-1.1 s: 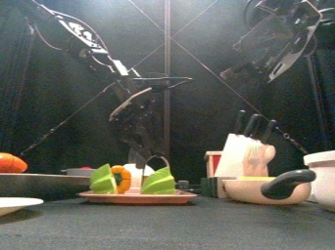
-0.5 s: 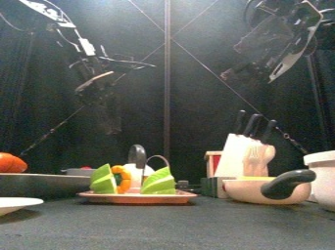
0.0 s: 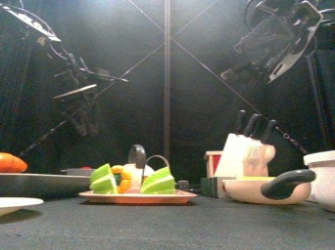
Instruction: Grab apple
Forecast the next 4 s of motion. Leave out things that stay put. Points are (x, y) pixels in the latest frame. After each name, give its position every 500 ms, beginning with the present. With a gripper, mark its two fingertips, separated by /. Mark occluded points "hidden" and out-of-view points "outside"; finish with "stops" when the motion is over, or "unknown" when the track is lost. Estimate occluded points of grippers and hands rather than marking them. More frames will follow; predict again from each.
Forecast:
red apple: (86, 172) (86, 172) (86, 172) hidden (80, 172) (80, 172) (79, 172) (79, 172) hidden
robot's left gripper: (86, 130)/(99, 131) (83, 151)/(100, 148) (79, 166)/(98, 164) (79, 172)/(98, 170) (78, 173)/(98, 171) (79, 166)/(96, 165) (79, 167)/(93, 167) (76, 171)/(89, 171) (75, 175)/(89, 175)
robot's right gripper: (239, 44)/(225, 72) (239, 45)/(225, 73) (238, 46)/(225, 73) (238, 47)/(225, 74) (238, 47)/(225, 74) (237, 49)/(224, 76) stops

